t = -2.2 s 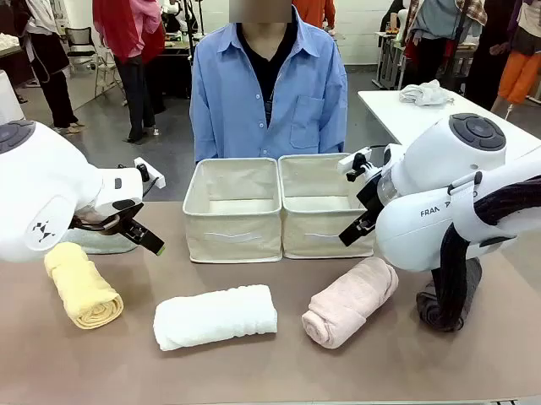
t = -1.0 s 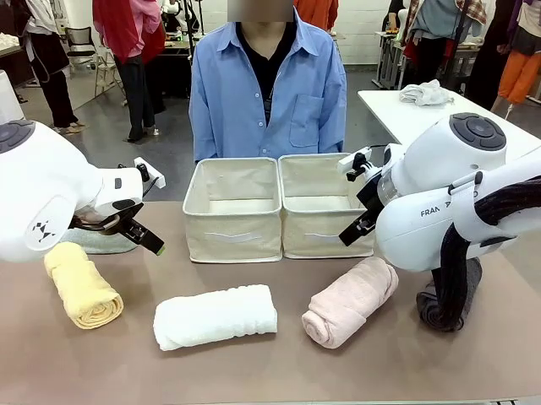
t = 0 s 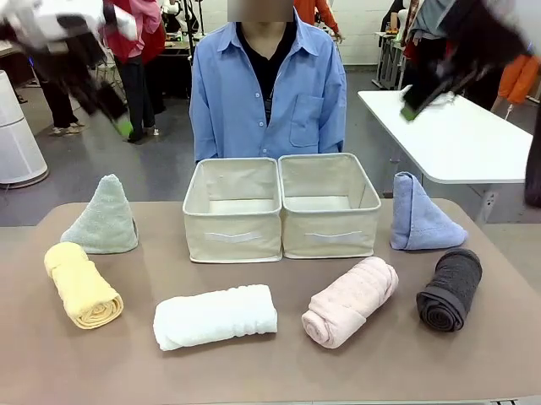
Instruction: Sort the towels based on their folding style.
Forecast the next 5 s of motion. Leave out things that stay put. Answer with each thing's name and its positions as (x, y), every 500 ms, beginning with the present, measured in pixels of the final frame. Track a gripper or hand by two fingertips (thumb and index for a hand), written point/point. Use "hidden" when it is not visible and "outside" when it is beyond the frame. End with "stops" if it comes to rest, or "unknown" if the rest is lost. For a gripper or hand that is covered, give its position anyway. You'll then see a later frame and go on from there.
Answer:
pink rolled towel: (350, 302) (350, 302) (350, 302) (350, 302) (350, 302) (350, 302) (350, 302) (350, 302) (350, 302) (350, 304) (334, 231)
hand on the right: outside outside outside outside outside outside outside (299, 100)/(300, 105) (331, 160)/(357, 185) (337, 276)/(364, 319) (345, 219)/(352, 249)
robot's left gripper: (128, 140)/(99, 122) (114, 90)/(82, 70) (117, 95)/(85, 76) (110, 96)/(95, 90) (32, 85)/(29, 92) outside outside outside outside outside outside/(7, 126)
robot's right gripper: (446, 101)/(403, 124) (458, 60)/(410, 85) (458, 62)/(411, 87) (468, 72)/(455, 72) outside outside outside stops

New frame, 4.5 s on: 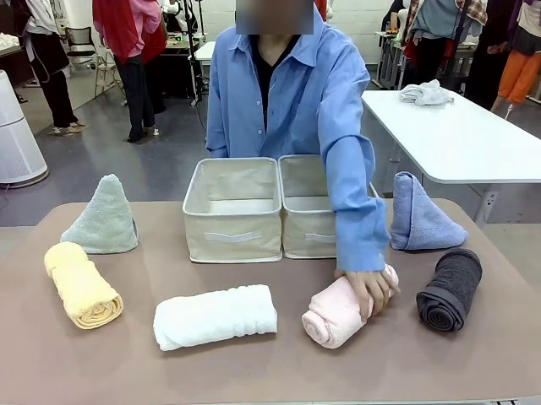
pink rolled towel: (350, 304) (334, 231) (319, 160) (318, 172) (319, 190) stops
green triangular folded towel: (103, 222) (103, 222) (103, 222) (103, 222) (104, 222) (104, 222) (104, 222) (104, 221) (105, 220) (105, 220) (81, 177)
hand on the right: (337, 276)/(364, 319) (345, 219)/(352, 249) (330, 154)/(322, 172) (323, 166)/(314, 184) (314, 189)/(310, 206) outside outside outside outside outside outside
robot's left gripper: outside outside/(7, 126) (70, 168)/(94, 150) (84, 198)/(108, 177) (94, 206)/(114, 185) (95, 203)/(113, 182) (95, 203)/(114, 181) (111, 206)/(122, 193) (114, 202)/(121, 193) (114, 201)/(118, 197) (79, 146)/(83, 141)

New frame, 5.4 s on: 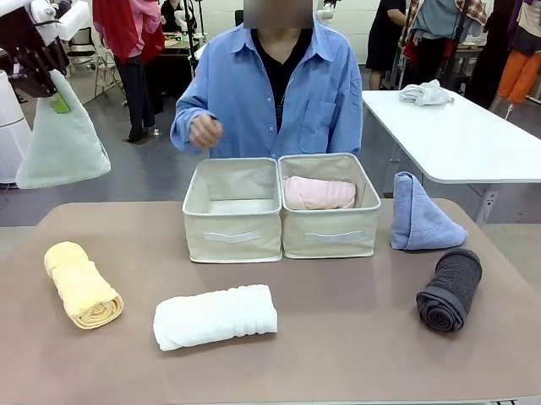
green triangular folded towel: (62, 142) hidden hidden hidden hidden hidden hidden (70, 154) (89, 156) (100, 164) (62, 178)
yellow rolled towel: (83, 286) (83, 286) (124, 242) (194, 169) (247, 137) (277, 165) (307, 193) (325, 209) stops
hand on the left: (221, 130)/(216, 138) (148, 225)/(110, 235) (149, 228)/(109, 238) (202, 159)/(185, 170) (244, 117)/(240, 128) (268, 115)/(265, 125) (292, 113)/(289, 122) (290, 109)/(288, 116) (264, 108)/(262, 115) (256, 137)/(256, 147) (243, 197)/(241, 214)
robot's left gripper: (65, 111)/(69, 105) outside/(1, 118) outside outside outside (25, 114)/(28, 108) (65, 121)/(68, 116) (67, 121)/(70, 116) (88, 128)/(91, 122) (137, 125)/(140, 119) (3, 150)/(11, 144)

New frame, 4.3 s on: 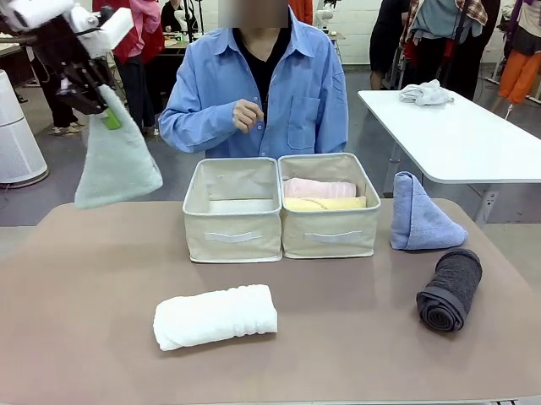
green triangular folded towel: (116, 158) (77, 172) (39, 186) (0, 201) (3, 197) (60, 166) (118, 157) (118, 156) (134, 148) (198, 134) (231, 161)
white rolled towel: (216, 316) (216, 315) (216, 313) (216, 311) (240, 186) (254, 121) (281, 116) (317, 140) (336, 183) (333, 204) (328, 219)
hand on the left: (261, 113)/(261, 121) (249, 173)/(247, 188) (236, 233)/(233, 255) (223, 294)/(219, 321) (230, 164)/(232, 185) (245, 107)/(248, 118) (272, 107)/(276, 116) (313, 131)/(316, 142) (334, 175)/(339, 188) (330, 196)/(333, 210) (359, 203)/(355, 219)
robot's left gripper: (118, 127)/(122, 122) (92, 137)/(98, 132) outside outside outside (53, 140)/(60, 134) (124, 131)/(130, 126) (125, 130)/(131, 125) (142, 122)/(148, 117) (211, 109)/(215, 104) (248, 136)/(251, 132)

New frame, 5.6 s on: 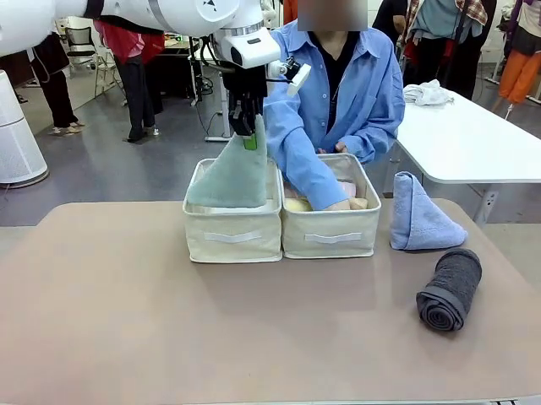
green triangular folded towel: (233, 172) (241, 187) (242, 205) (243, 217) stops
yellow rolled towel: (325, 210) (324, 202) stops
hand on the left: (347, 213)/(341, 227) (352, 209)/(344, 223) (344, 209)/(332, 223) (340, 208)/(325, 221) (344, 207)/(332, 219) (345, 193)/(335, 205) (342, 170)/(334, 181) (331, 145)/(324, 156) (288, 113)/(284, 120) (269, 102)/(266, 108) (265, 104)/(262, 110)
hand on the right: (320, 150)/(337, 150) (320, 148)/(333, 157) (315, 147)/(326, 155) (314, 146)/(324, 154) (314, 148)/(323, 156) outside outside outside outside outside outside
robot's left gripper: (253, 148)/(255, 144) (260, 162)/(262, 158) (259, 183)/(262, 179) (256, 200)/(259, 197) (255, 209)/(260, 200) (254, 210)/(262, 197) (253, 200)/(264, 183) (196, 133)/(212, 111) (115, 146)/(134, 123) (57, 147)/(81, 127) (18, 152)/(42, 132)

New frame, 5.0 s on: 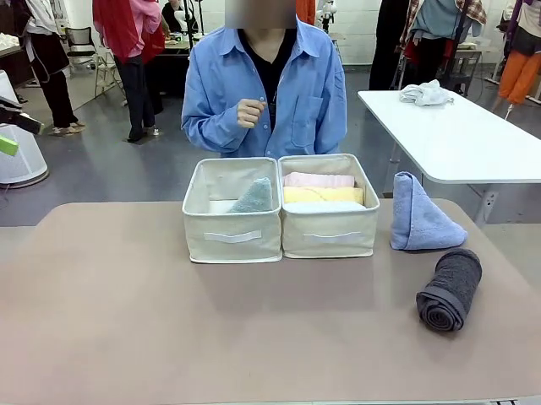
dark gray rolled towel: (450, 289) (450, 289) (450, 289) (450, 289) (450, 289) (450, 289) (418, 228) (379, 151) (335, 137) (323, 194) (322, 202)
hand on the left: (265, 104)/(262, 110) (276, 108)/(273, 115) outside outside outside outside outside outside outside outside outside
hand on the right: outside outside outside (309, 100)/(309, 106) (373, 123)/(384, 135) (437, 239)/(469, 261) (411, 200)/(434, 221) (383, 132)/(390, 143) (343, 122)/(337, 133) (318, 184)/(320, 199) (298, 197)/(312, 209)
robot's left gripper: (18, 152)/(42, 132) outside/(20, 118) stops
robot's right gripper: outside outside outside outside (493, 141)/(484, 153) outside outside outside outside outside (496, 127)/(509, 156)

